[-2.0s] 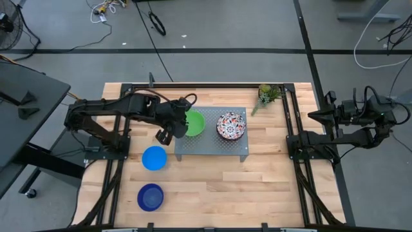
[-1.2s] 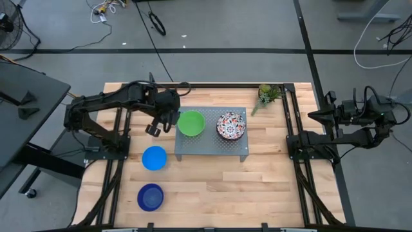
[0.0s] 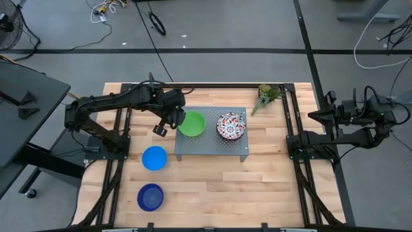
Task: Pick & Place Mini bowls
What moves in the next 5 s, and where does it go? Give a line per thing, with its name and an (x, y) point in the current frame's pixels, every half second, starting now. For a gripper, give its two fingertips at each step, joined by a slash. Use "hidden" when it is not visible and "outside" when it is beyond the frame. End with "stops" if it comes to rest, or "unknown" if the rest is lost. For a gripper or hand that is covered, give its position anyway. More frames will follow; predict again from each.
robot's left gripper: (178, 121)/(178, 121) (179, 122)/(179, 122) (174, 122)/(174, 122) (163, 134)/(163, 134) (155, 156)/(154, 157) (148, 166)/(145, 169) (147, 167)/(139, 175) (148, 169)/(141, 177) (149, 166)/(143, 174) (152, 166)/(147, 174) (155, 165)/(153, 174)

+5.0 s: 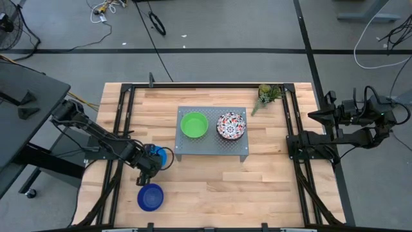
light blue bowl: (154, 158) (154, 158) (154, 158) (154, 158) (155, 159) (154, 159) (153, 155) (158, 140) (168, 126) (177, 118) (184, 119)
robot's left gripper: (155, 165)/(153, 174) (157, 165)/(155, 174) (156, 166)/(155, 173) (156, 169)/(155, 172) (155, 172)/(155, 172) (154, 172)/(154, 173) (151, 167)/(151, 168) (155, 154)/(155, 154) (163, 136)/(163, 136) (174, 130)/(174, 130) (182, 128)/(182, 129)

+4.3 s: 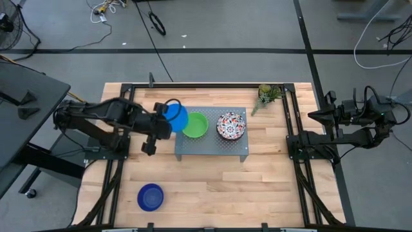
light blue bowl: (174, 118) (181, 119) (189, 120) (193, 121) stops
robot's left gripper: (169, 131)/(169, 131) (179, 129)/(179, 129) (185, 131)/(185, 131) (187, 132)/(187, 133) (186, 131)/(186, 132) (185, 131)/(185, 131) (186, 130)/(186, 131) (187, 130)/(185, 132) (187, 126)/(184, 130) (184, 126)/(182, 130) (187, 123)/(186, 127)

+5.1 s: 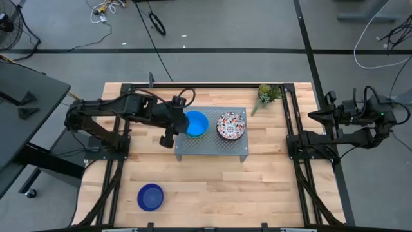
robot's left gripper: (188, 123)/(187, 126) (193, 119)/(193, 119) (194, 124)/(194, 124) (190, 125)/(190, 125) (191, 123)/(191, 123) (193, 126)/(193, 126) (188, 124)/(188, 124) (187, 123)/(187, 123) (187, 127)/(187, 127) stops

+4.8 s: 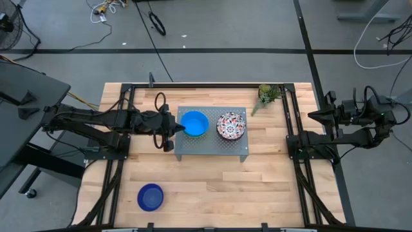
robot's left gripper: (185, 128)/(185, 128) (184, 129)/(184, 129) (185, 129)/(185, 129) (189, 128)/(189, 128) (191, 130)/(191, 130) (189, 132)/(189, 132) (188, 132)/(188, 132) (189, 130)/(189, 130) (178, 140)/(178, 140) (162, 165)/(162, 165) (150, 182)/(150, 182)

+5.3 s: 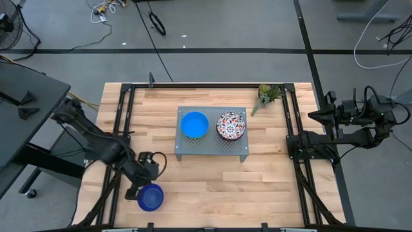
dark blue bowl: (151, 197) (151, 197) (151, 197) (151, 197) (151, 197) (151, 197) (150, 198) (147, 202) (146, 204) (146, 204) (155, 194)
robot's left gripper: (150, 184)/(150, 184) (143, 186)/(142, 189) (137, 190)/(137, 195) (139, 191)/(141, 197) (138, 187)/(141, 192) (141, 188)/(143, 194) (140, 188)/(143, 193) (142, 191)/(142, 192) (142, 193)/(142, 193) (141, 193)/(141, 193) (150, 183)/(150, 183)

